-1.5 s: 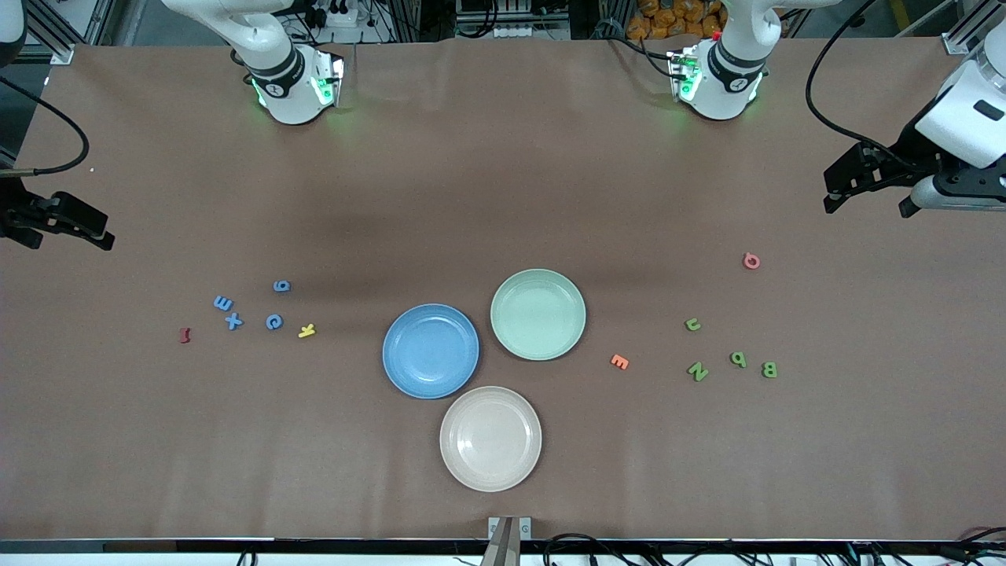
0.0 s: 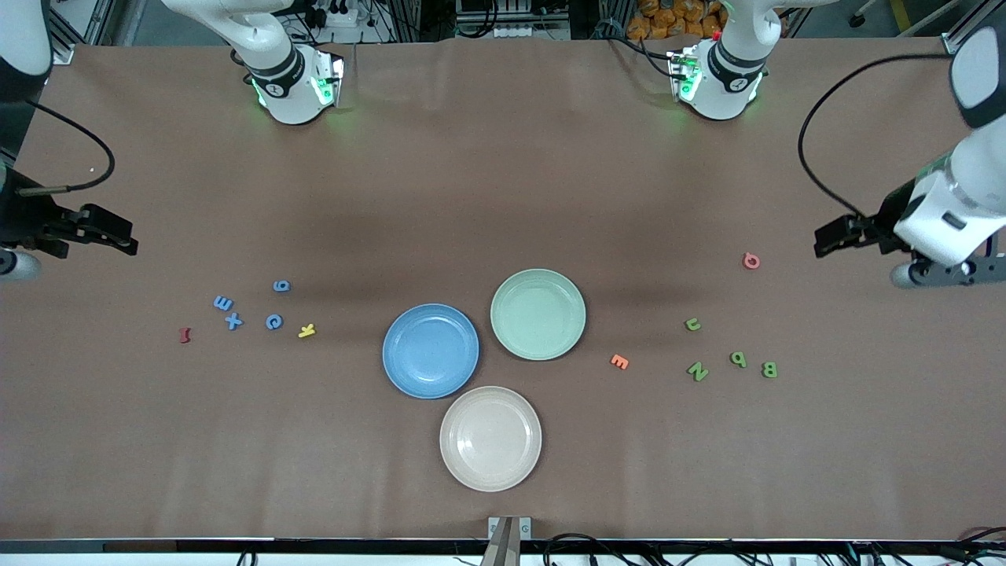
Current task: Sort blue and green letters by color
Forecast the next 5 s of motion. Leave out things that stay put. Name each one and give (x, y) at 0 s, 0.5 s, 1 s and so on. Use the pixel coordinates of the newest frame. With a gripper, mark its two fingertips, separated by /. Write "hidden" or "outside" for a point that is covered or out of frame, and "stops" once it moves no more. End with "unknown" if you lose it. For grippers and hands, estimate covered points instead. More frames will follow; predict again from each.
robot's left gripper: (819, 252)/(878, 249) (799, 311)/(849, 301) (771, 340)/(817, 330) (739, 358)/(780, 346) (724, 369)/(764, 358) (723, 375)/(760, 359) (726, 370)/(761, 353) (728, 370)/(762, 352) (724, 370)/(758, 352) (730, 363)/(749, 353) (730, 360)/(743, 353)
robot's right gripper: (72, 253)/(135, 250) (123, 303)/(178, 293) (158, 326)/(202, 301) (163, 344)/(196, 310) (186, 339)/(217, 306) (197, 335)/(226, 303) (201, 330)/(229, 298) (204, 323)/(232, 292) stops

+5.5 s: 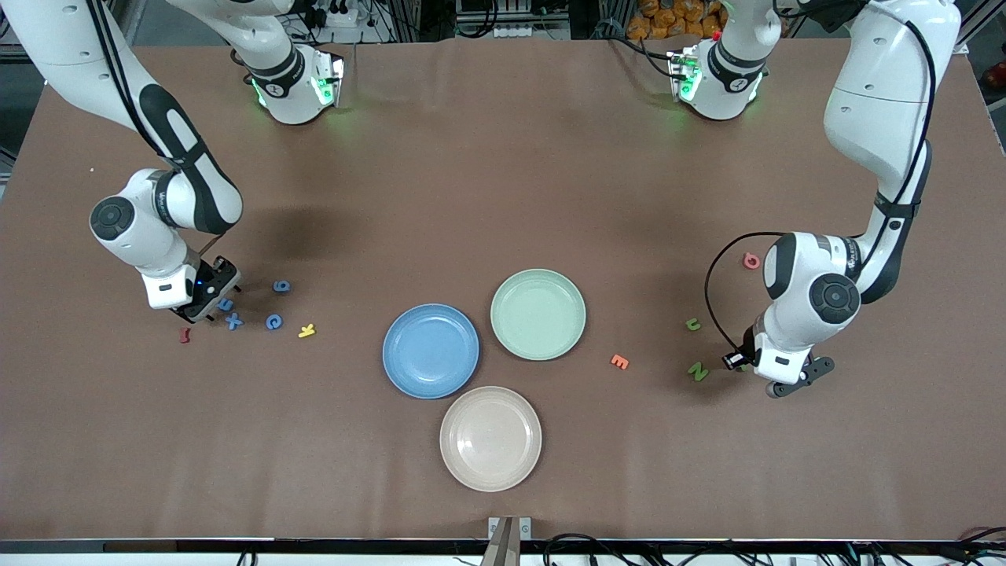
robot's left gripper: (732, 365)/(743, 359) (716, 369)/(727, 362) (651, 363)/(661, 355) (591, 342)/(600, 333) (547, 324)/(557, 315) (557, 315)/(583, 286) (626, 347)/(654, 315) (656, 353)/(687, 326) (670, 336)/(702, 314) stops
robot's right gripper: (211, 317)/(236, 290) (215, 319)/(237, 295) (219, 317)/(229, 306) (218, 316)/(226, 307) (218, 315)/(225, 308) (219, 315)/(224, 310) (219, 315)/(224, 310) (216, 316)/(221, 311) (217, 321)/(222, 316) (231, 333)/(236, 327) (267, 340)/(273, 335)

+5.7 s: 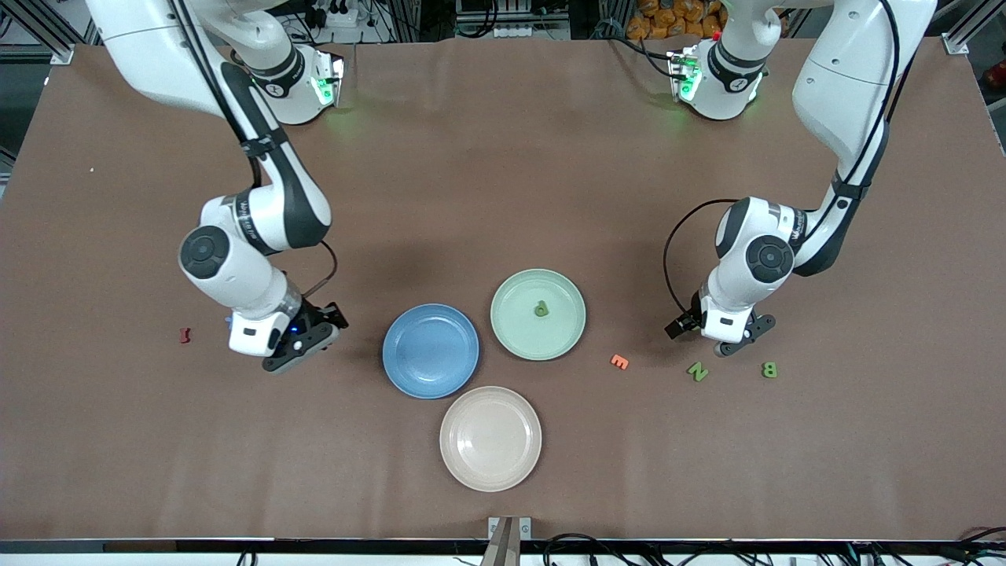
robot's left gripper: (674, 333)/(705, 313) (674, 335)/(705, 314) (682, 334)/(699, 323) (684, 335)/(693, 329) (663, 349)/(673, 343) (596, 336)/(605, 330) (550, 319)/(563, 311) (569, 330)/(602, 308) (628, 364)/(659, 338) (662, 368)/(692, 340) (678, 372)/(711, 347)
robot's right gripper: (324, 347)/(330, 342) (378, 353)/(385, 349) (410, 357)/(417, 354) (418, 357)/(429, 354) (410, 356)/(449, 346) (380, 372)/(422, 358) (321, 390)/(361, 370) (250, 402)/(291, 379) (224, 380)/(265, 362) (226, 351)/(267, 335) (252, 333)/(292, 319)

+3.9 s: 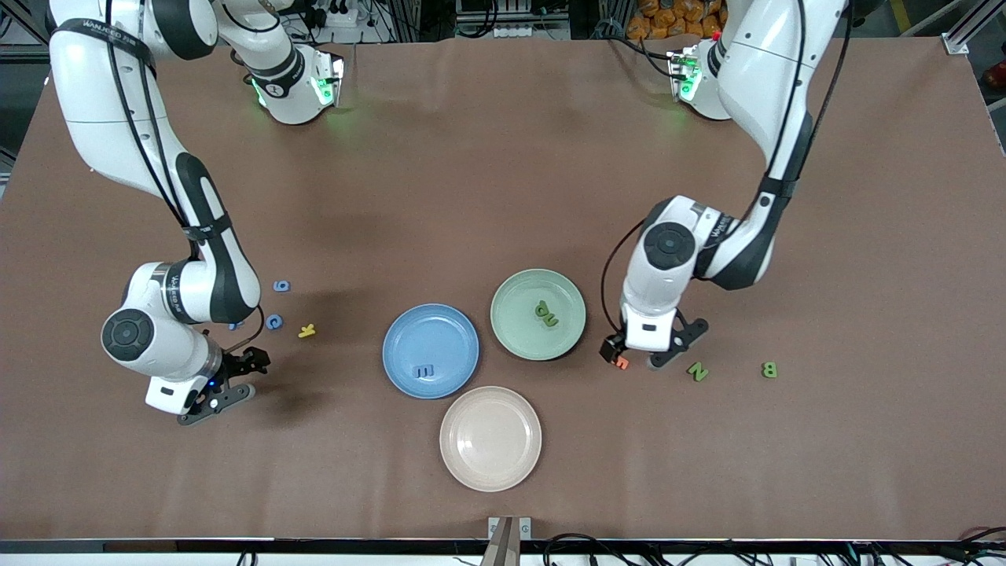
robot's left gripper: (613, 357)/(645, 332) (652, 366)/(682, 339) (677, 372)/(710, 347) (677, 371)/(710, 347) (685, 379)/(717, 354) (685, 382)/(716, 357) (685, 382)/(713, 359) (692, 381)/(703, 371) (685, 385)/(696, 375) (636, 384)/(647, 373) (564, 351)/(575, 340)
robot's right gripper: (221, 390)/(263, 370) (227, 359)/(267, 342) (241, 336)/(281, 321) (260, 330)/(300, 316) (257, 330)/(297, 317) (250, 332)/(290, 319) (257, 334)/(292, 322) (257, 334)/(283, 325) (257, 334)/(278, 327) stops

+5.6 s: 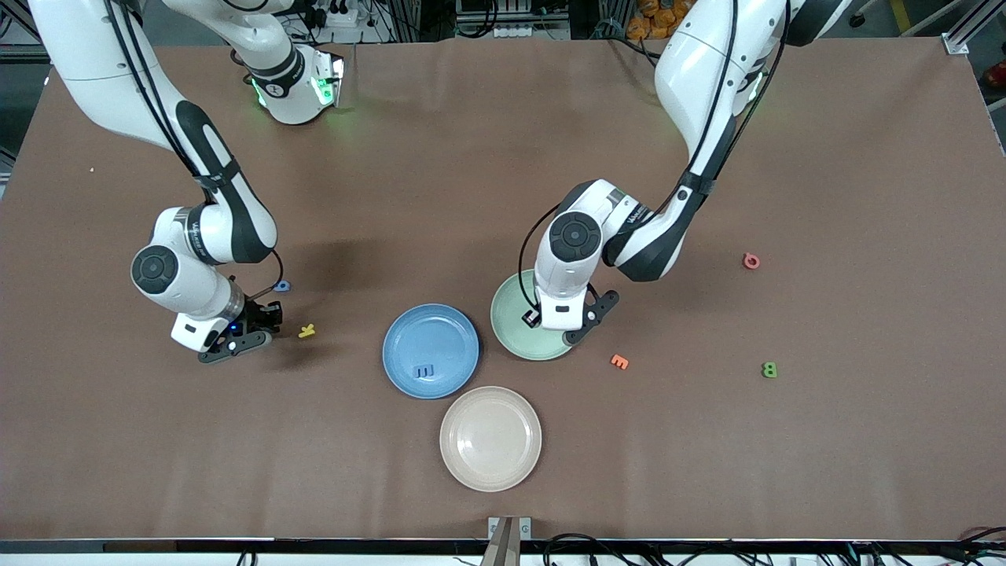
robot's left gripper: (541, 319)/(552, 308) (563, 338)/(589, 307) (644, 376)/(671, 343) (682, 374)/(715, 347) (714, 370)/(753, 352) (744, 375)/(786, 366) (763, 369)/(805, 366) (753, 366)/(795, 365) stops
robot's right gripper: (262, 333)/(276, 328) (270, 340)/(285, 335) (319, 347)/(334, 344) (380, 354)/(395, 352) (403, 351)/(420, 350) (391, 349)/(433, 350) (357, 368)/(400, 359) (283, 385)/(327, 374) (230, 384)/(273, 376) (232, 354)/(275, 346) (252, 321)/(292, 313)

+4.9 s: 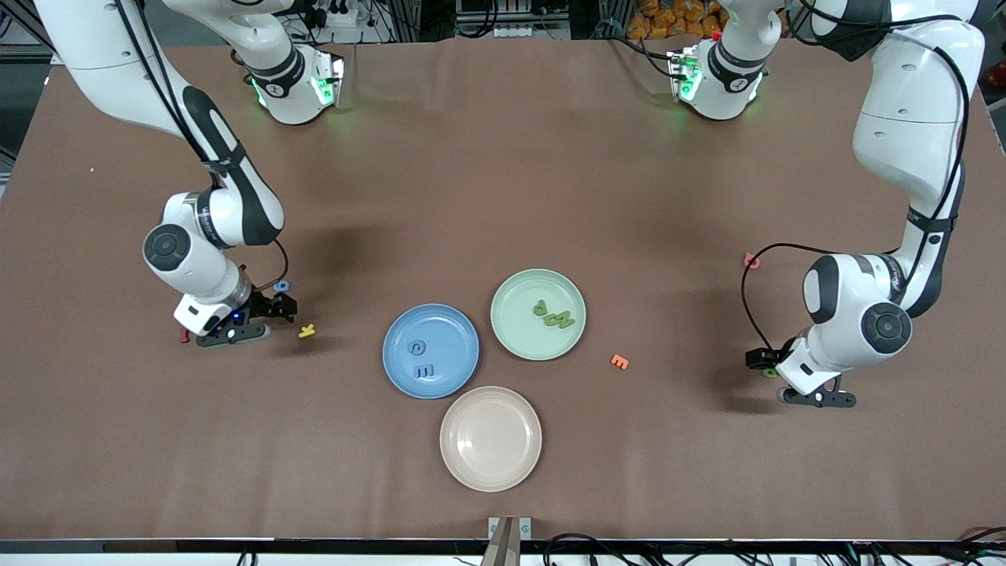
robot's left gripper: (753, 366)/(795, 369) (754, 367)/(794, 370) (765, 372)/(778, 373) (765, 373)/(778, 374) (729, 379)/(741, 377) (686, 370)/(699, 367) (641, 355)/(653, 351) (611, 340)/(624, 334) (574, 317)/(586, 311) (546, 299)/(558, 293) (521, 289)/(548, 275)
robot's right gripper: (249, 326)/(290, 318) (253, 309)/(293, 301) (257, 301)/(296, 293) (258, 296)/(297, 288) (259, 294)/(298, 286) (270, 292)/(297, 286) (277, 291)/(292, 288) (277, 294)/(292, 290) (279, 303)/(295, 299) (335, 321)/(353, 319) (406, 344)/(422, 342)

